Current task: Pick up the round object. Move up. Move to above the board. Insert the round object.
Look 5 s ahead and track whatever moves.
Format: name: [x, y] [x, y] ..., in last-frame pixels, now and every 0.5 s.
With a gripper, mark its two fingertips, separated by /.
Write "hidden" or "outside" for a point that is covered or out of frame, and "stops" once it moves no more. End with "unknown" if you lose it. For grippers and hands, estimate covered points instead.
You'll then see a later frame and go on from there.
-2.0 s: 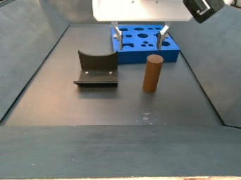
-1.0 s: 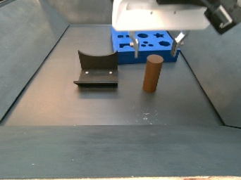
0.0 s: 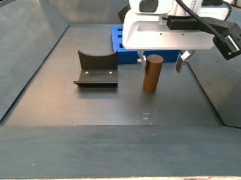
brown cylinder: [153, 73] [154, 73] [155, 73] [156, 74] [157, 74] [158, 74] [159, 74] [160, 74] [161, 74] [161, 74] [158, 64]
gripper: [145, 71]/[175, 71] [151, 73]/[169, 73] [153, 73]/[166, 73] [153, 73]/[166, 73] [154, 74]/[167, 74] [154, 74]/[167, 74] [154, 74]/[167, 74] [154, 74]/[167, 74] [154, 74]/[167, 74] [154, 74]/[167, 74] [151, 65]/[164, 65]

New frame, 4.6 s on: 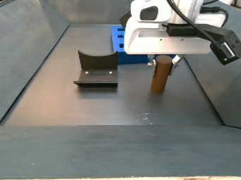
brown cylinder: [161, 74] [158, 62] [157, 41] [157, 20] hidden hidden hidden hidden [136, 0] [133, 0] [136, 4]
gripper: [154, 74]/[167, 74] [150, 59]/[164, 60] [149, 36]/[163, 37] [149, 11]/[164, 12] outside outside outside outside outside outside outside

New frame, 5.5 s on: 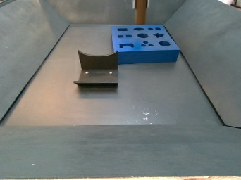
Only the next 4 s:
brown cylinder: [141, 8] [141, 15] [146, 21] [148, 22] [145, 22] [144, 24] [144, 28] [144, 30] [144, 30]
gripper: [135, 9]/[145, 8] [136, 16]/[146, 16] [140, 21]/[150, 21] [143, 21]/[153, 21] [139, 21]/[149, 21] [139, 22]/[149, 22] [139, 29]/[149, 28] stops

